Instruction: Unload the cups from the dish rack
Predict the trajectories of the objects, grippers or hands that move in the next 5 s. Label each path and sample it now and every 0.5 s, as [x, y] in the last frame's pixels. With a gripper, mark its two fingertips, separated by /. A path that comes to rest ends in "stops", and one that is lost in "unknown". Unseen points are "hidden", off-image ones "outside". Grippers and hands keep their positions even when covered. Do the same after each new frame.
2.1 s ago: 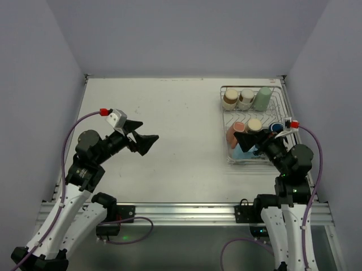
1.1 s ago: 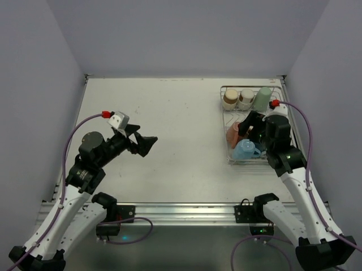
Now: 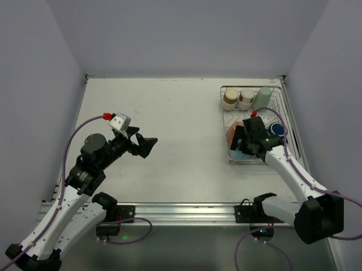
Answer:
light blue mug: [245, 150] [245, 150] [245, 150] [241, 143] [220, 128] [195, 133] [180, 128] [156, 113] [127, 108] [114, 113] [111, 113]
robot's left gripper: [140, 129]/[157, 138] [140, 129]/[157, 138] [142, 130]/[159, 139] [154, 132]/[167, 142] [175, 137]/[178, 141] [180, 133]/[182, 138] [182, 133]/[182, 133] [158, 101]/[159, 101] [133, 107]/[134, 107] [122, 110]/[123, 110] [112, 103]/[127, 101]
robot's right gripper: [234, 147]/[253, 152] [233, 148]/[252, 153] [235, 147]/[251, 151] [235, 140]/[252, 144] [216, 128]/[227, 129] [190, 137]/[195, 136] [182, 143]/[185, 142] [187, 146]/[195, 143] [191, 154]/[204, 151] [192, 156]/[205, 152] [197, 149]/[212, 147]

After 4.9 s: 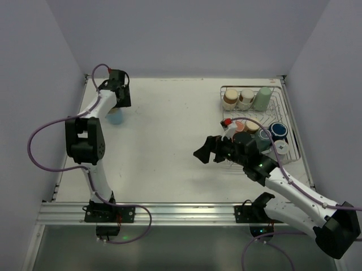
salmon pink mug: [235, 134] [235, 134] [235, 134] [235, 134] [235, 130] [218, 131] [194, 139] [196, 139] [188, 139] [176, 127] [147, 117]
robot's left gripper: [115, 107]/[126, 106] [117, 96]/[137, 93] [143, 130]/[158, 137] [146, 133]/[160, 142] [146, 133]/[160, 141] [165, 134]/[171, 139] [179, 135]/[181, 139] [174, 134]/[179, 137] [183, 138]/[185, 141] [181, 129]/[181, 129] [153, 100]/[155, 100]
robot's right gripper: [194, 153]/[208, 150] [222, 133]/[235, 135] [231, 122]/[248, 128] [229, 127]/[245, 133] [231, 127]/[244, 132] [223, 121]/[235, 125] [193, 136]/[198, 136] [198, 136]/[201, 135] [190, 137]/[193, 137] [187, 142]/[189, 141] [194, 146]/[203, 145]

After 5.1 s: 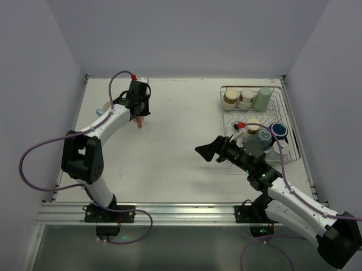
dark grey-teal mug: [259, 141] [259, 141] [259, 141] hidden [259, 141] [259, 141] [259, 141] [255, 137] [243, 135] [216, 136] [203, 136]
robot's left gripper: [144, 111]/[146, 111] [142, 113]/[143, 113] [135, 107]/[151, 108] [162, 107]/[178, 115] [151, 136]/[166, 146] [150, 135]/[166, 146] [150, 135]/[166, 146] [154, 135]/[168, 145] [176, 137]/[183, 144] [190, 132]/[193, 134] [195, 135]/[196, 135]
robot's right gripper: [196, 148]/[207, 146] [199, 150]/[211, 148] [201, 147]/[214, 146] [243, 128]/[254, 133] [256, 132]/[273, 143] [255, 132]/[270, 141] [255, 133]/[269, 142] [255, 129]/[270, 138] [245, 127]/[259, 134] [217, 131]/[224, 132] [203, 134]/[208, 132]

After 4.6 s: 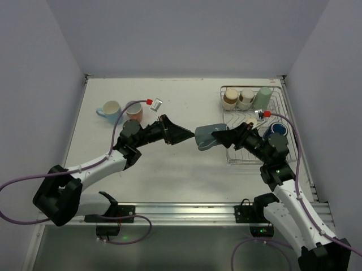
dark grey-teal mug: [212, 136] [201, 136] [189, 128] [174, 117] [160, 108] [157, 109] [156, 108] hidden [156, 108] stops
cream cup with brown patch: [251, 128] [251, 128] [251, 128] [251, 128] [251, 128] [251, 128] [251, 128] [251, 128] [250, 128] [244, 126] [225, 127]
robot's left gripper: [191, 132]/[194, 134] [195, 134]/[196, 135] [193, 135]/[193, 135] [179, 109]/[180, 109] [164, 109]/[165, 109] [162, 111]/[164, 112] [156, 103]/[170, 107] [164, 103]/[179, 111] [153, 134]/[167, 145] [157, 136]/[170, 146] [183, 139]/[188, 145]
robot's right gripper: [214, 132]/[220, 132] [203, 133]/[207, 132] [199, 135]/[203, 134] [202, 134]/[211, 136] [208, 139]/[220, 140] [208, 141]/[221, 141] [212, 136]/[226, 137] [242, 124]/[258, 133] [243, 121]/[260, 130] [244, 121]/[257, 127] [218, 127]/[226, 128]

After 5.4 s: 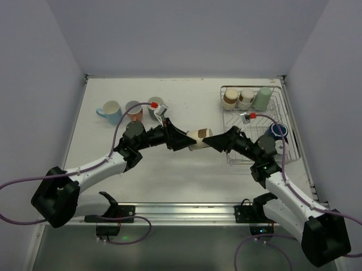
cream cup with brown patch: [200, 139] [191, 133] [155, 137] [133, 144] [131, 146] [131, 146] [131, 146] [131, 146] [131, 146] hidden hidden
cream cup with brown band: [230, 99] [230, 99] [230, 99] [230, 99] [230, 99] [230, 99] [230, 99] [230, 99] [230, 99] [222, 107] [211, 120]
robot's left gripper: [193, 137]/[196, 141] [191, 135]/[191, 135] [149, 141]/[149, 141] [136, 145]/[137, 145] [127, 136]/[143, 139] [137, 126]/[154, 133] [144, 131]/[159, 142] [145, 131]/[160, 142] [145, 131]/[161, 141] [154, 134]/[167, 142] [182, 130]/[189, 136]
robot's right gripper: [204, 139]/[206, 139] [201, 142]/[204, 142] [205, 144]/[215, 145] [207, 147]/[218, 146] [210, 142]/[222, 142] [228, 105]/[236, 108] [225, 93]/[241, 98] [225, 93]/[239, 98] [225, 94]/[237, 98] [226, 85]/[240, 90] [216, 113]/[225, 116]

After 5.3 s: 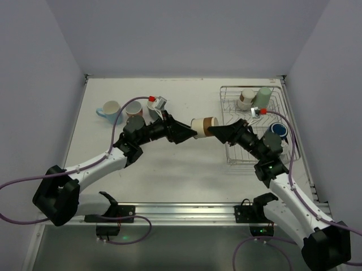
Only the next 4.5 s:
cream cup with brown band: [205, 128] [178, 124] [151, 121] hidden [131, 138] [131, 143] stops
robot's left gripper: [191, 128]/[197, 132] [196, 128]/[196, 128] [159, 115]/[159, 115] [131, 129]/[132, 129] [133, 134]/[134, 134] [134, 138]/[135, 138] [131, 138]/[138, 139] [131, 122]/[146, 124] [148, 128]/[162, 137] [146, 127]/[161, 139]
robot's right gripper: [210, 127]/[213, 128] [203, 131]/[203, 133] [204, 135]/[211, 136] [208, 140]/[219, 140] [209, 141]/[221, 141] [208, 141]/[220, 141] [209, 140]/[221, 141] [214, 133]/[228, 135] [242, 99]/[255, 105] [240, 94]/[255, 100]

